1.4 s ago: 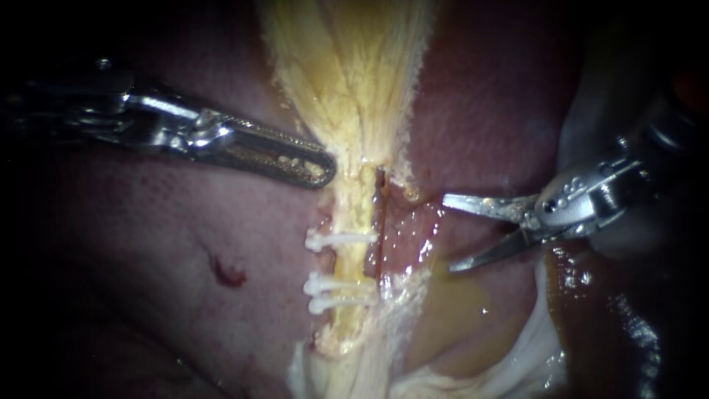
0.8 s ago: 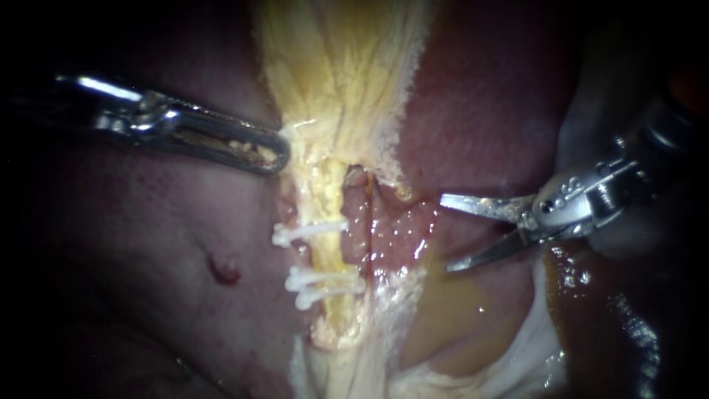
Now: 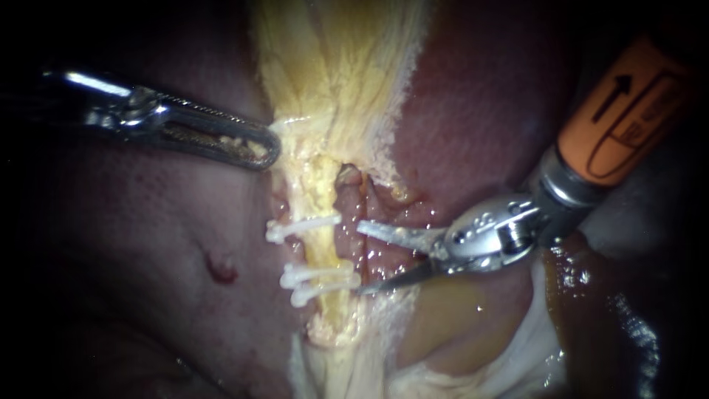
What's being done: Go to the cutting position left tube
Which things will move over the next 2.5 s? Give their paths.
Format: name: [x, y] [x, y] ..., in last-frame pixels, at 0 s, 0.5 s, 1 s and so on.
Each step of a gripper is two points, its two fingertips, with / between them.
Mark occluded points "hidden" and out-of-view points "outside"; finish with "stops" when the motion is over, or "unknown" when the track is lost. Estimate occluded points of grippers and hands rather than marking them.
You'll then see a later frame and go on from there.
right gripper: [360, 226]/[351, 292] [343, 222]/[343, 279] [332, 225]/[330, 280] [314, 239]/[302, 295] [288, 244]/[285, 299] [262, 249]/[268, 304]

